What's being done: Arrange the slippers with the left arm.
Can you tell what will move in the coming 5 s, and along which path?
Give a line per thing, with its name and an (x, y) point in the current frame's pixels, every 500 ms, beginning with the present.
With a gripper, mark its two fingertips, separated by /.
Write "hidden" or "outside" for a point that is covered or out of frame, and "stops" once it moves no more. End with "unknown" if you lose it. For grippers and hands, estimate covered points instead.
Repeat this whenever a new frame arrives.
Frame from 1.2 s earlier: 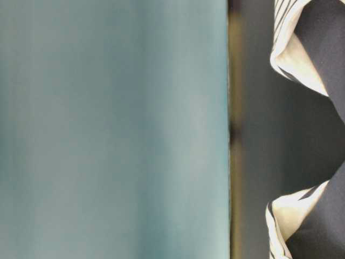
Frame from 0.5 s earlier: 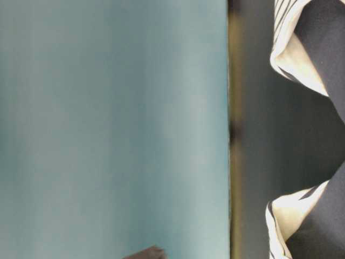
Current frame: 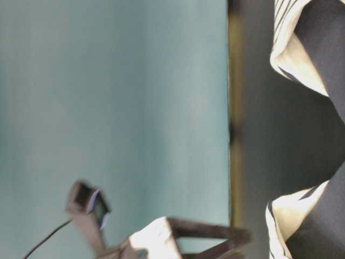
navy slipper with striped strap: (314, 229) (314, 229) (271, 216) (256, 206) (271, 199) (284, 193) (305, 190) stops
navy slipper with striped strap: (317, 45) (317, 45) (317, 45) (317, 45) (317, 45) (317, 45) (317, 45) (317, 45) (317, 45) (317, 45) (290, 53)
black robot gripper: (244, 256)/(251, 235) (282, 247)/(292, 238) (244, 219)/(251, 217) (228, 199)/(233, 199) (240, 189)/(246, 188) (250, 185)/(256, 184) (244, 172)/(256, 169) (209, 101)/(238, 105) (226, 37)/(264, 48) (290, 8)/(324, 18) (266, 28)/(273, 29)

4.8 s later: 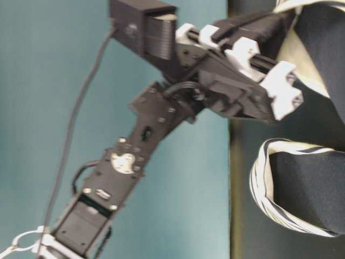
navy slipper with striped strap: (318, 46) (249, 63) (239, 77) (269, 86) (283, 86) (296, 87) (304, 87) stops
black robot gripper: (289, 11)/(296, 13) (232, 53)/(238, 54) (224, 76)/(229, 76) (239, 85)/(245, 85) (224, 86)/(230, 87) (209, 87)/(215, 89) (184, 111)/(191, 115) (146, 168)/(153, 178) (113, 220)/(120, 232) (103, 250)/(109, 254) outside

